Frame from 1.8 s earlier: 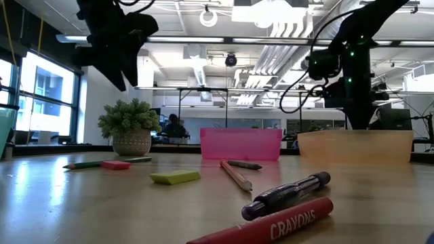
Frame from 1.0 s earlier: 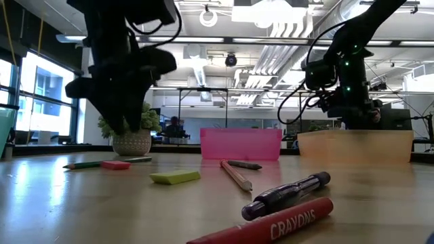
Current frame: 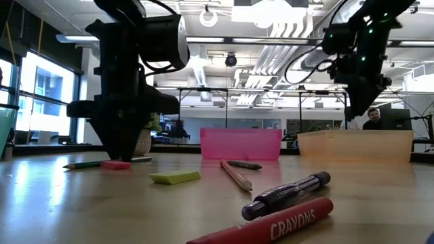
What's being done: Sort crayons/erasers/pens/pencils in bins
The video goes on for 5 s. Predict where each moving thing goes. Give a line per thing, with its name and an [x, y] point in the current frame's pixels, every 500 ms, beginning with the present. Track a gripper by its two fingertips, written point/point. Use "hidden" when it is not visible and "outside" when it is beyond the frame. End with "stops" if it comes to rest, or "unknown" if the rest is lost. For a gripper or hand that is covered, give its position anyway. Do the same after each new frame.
green pencil: [107, 163] [105, 163] [161, 121] [208, 85] [212, 82] [223, 98] [223, 119] hidden hidden hidden hidden
robot's left gripper: [116, 169]/[125, 170] [122, 168]/[123, 168] [161, 125]/[161, 125] [210, 83]/[210, 83] [211, 74]/[211, 74] [224, 92]/[224, 91] [218, 122]/[220, 121] [217, 121]/[223, 117] [192, 93]/[196, 89] [145, 113]/[148, 110] [108, 117]/[109, 116]
robot's right gripper: [355, 116]/[359, 116] [346, 94]/[350, 96] [328, 81]/[331, 83] [303, 54]/[306, 60] [289, 58]/[293, 64] [284, 63]/[288, 69] [284, 62]/[288, 69] [284, 52]/[287, 60] [276, 33]/[279, 42] [274, 58]/[279, 63] [260, 91]/[268, 94]

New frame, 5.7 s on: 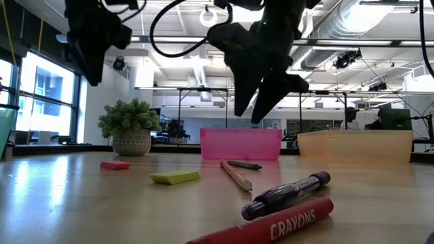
black crayon: [244, 165] [244, 165] [244, 165] [249, 164] [263, 164] [278, 142] [294, 116] [322, 78] [378, 83] hidden hidden
robot's left gripper: [95, 87]/[98, 85] [94, 77]/[97, 74] [95, 77]/[98, 74] [95, 77]/[98, 74] [95, 77]/[99, 74] [95, 77]/[99, 74] [100, 76]/[103, 73] [114, 77]/[120, 72] [124, 75]/[127, 70] [135, 80]/[131, 75] [129, 106]/[116, 105]
robot's right gripper: [238, 117]/[253, 123] [240, 146]/[255, 150] [239, 164]/[255, 166] [253, 170]/[268, 169] [274, 171]/[282, 170] [279, 172]/[280, 172] [291, 132]/[292, 132] [330, 80]/[331, 80] [383, 80]/[383, 80] outside outside

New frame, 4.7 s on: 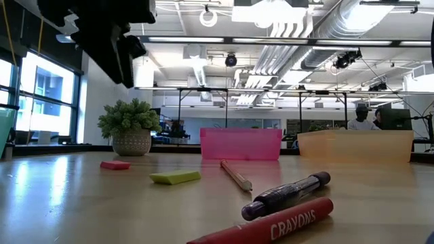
pink eraser: [115, 165] [115, 165] [116, 165] [115, 166] [105, 159] [76, 122] [47, 85] hidden hidden hidden hidden
robot's left gripper: [133, 90]/[125, 87] [132, 115]/[115, 115] [133, 149]/[112, 151] [130, 172]/[109, 176] [122, 175]/[116, 176] [121, 146]/[116, 146] [77, 87]/[72, 85] outside outside outside outside
robot's right gripper: outside outside outside outside outside outside [330, 40]/[341, 56] [229, 24]/[238, 40] [213, 26]/[221, 41] [213, 26]/[221, 42] [208, 85]/[220, 97]

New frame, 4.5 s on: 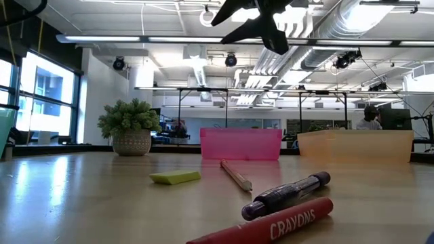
orange pencil: [237, 176] [237, 176] [237, 176] [237, 176] [237, 176] [237, 176] [237, 176] [250, 176] [268, 175] [256, 144] [231, 104]
purple pen: [285, 196] [285, 196] [285, 196] [285, 196] [285, 196] [285, 196] [285, 196] [285, 196] [298, 197] [314, 200] [325, 203]
red crayon: [267, 226] [267, 226] [267, 226] [267, 226] [267, 226] [267, 226] [267, 226] [267, 226] [275, 227] [332, 229] [399, 231]
robot's right gripper: [213, 26]/[221, 42] [208, 85]/[220, 97] [202, 68]/[214, 79] [235, 78]/[247, 84] [243, 99]/[258, 104] [213, 132]/[230, 137] [213, 158]/[230, 162] [227, 170]/[237, 171] [236, 171]/[238, 171] [226, 136]/[227, 136] [208, 78]/[209, 78]

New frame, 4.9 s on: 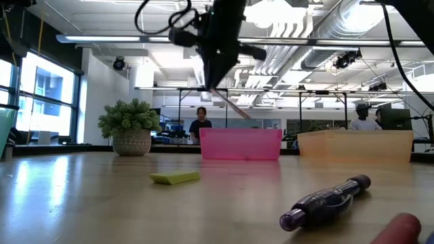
orange pencil: [231, 104] [234, 105] [237, 106] [235, 134] hidden hidden hidden hidden hidden hidden hidden
robot's left gripper: outside [33, 68]/[23, 53] [94, 77]/[97, 68] [125, 76]/[132, 68] [128, 79]/[135, 72] [124, 82]/[129, 75] [120, 84]/[125, 77] [114, 88]/[117, 81] [109, 88]/[111, 80] stops
robot's right gripper: [210, 89]/[212, 89] [213, 62]/[214, 62] [218, 91]/[218, 91] [215, 123]/[215, 123] [217, 129]/[222, 130] [214, 110]/[220, 111] [212, 93]/[219, 95] [209, 80]/[215, 83] [235, 86]/[238, 87] [281, 79]/[278, 85] [349, 56]/[325, 67]

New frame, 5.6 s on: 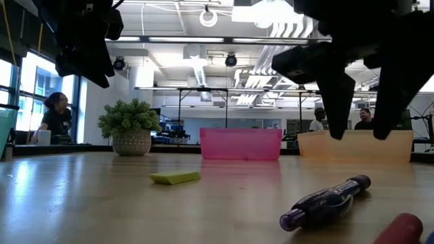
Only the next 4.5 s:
purple pen: [325, 203] [325, 203] [302, 176] [279, 149] [251, 97] [280, 53] [313, 55] [328, 93] [334, 117] [335, 124]
robot's left gripper: [109, 89]/[114, 80] [109, 89]/[114, 80] [109, 89]/[114, 80] [109, 89]/[113, 80] [109, 89]/[113, 80] [137, 66]/[140, 53] [156, 30]/[159, 14] [163, 17]/[168, 2] [158, 57]/[168, 48] [146, 93]/[160, 85]
robot's right gripper: [376, 139]/[338, 139] [377, 173]/[336, 169] [366, 199]/[345, 195] [355, 191]/[352, 191] [293, 109]/[292, 110] [297, 62]/[298, 62] [326, 59]/[327, 59] [351, 95]/[352, 95] [346, 118]/[346, 118] [347, 121]/[348, 121]

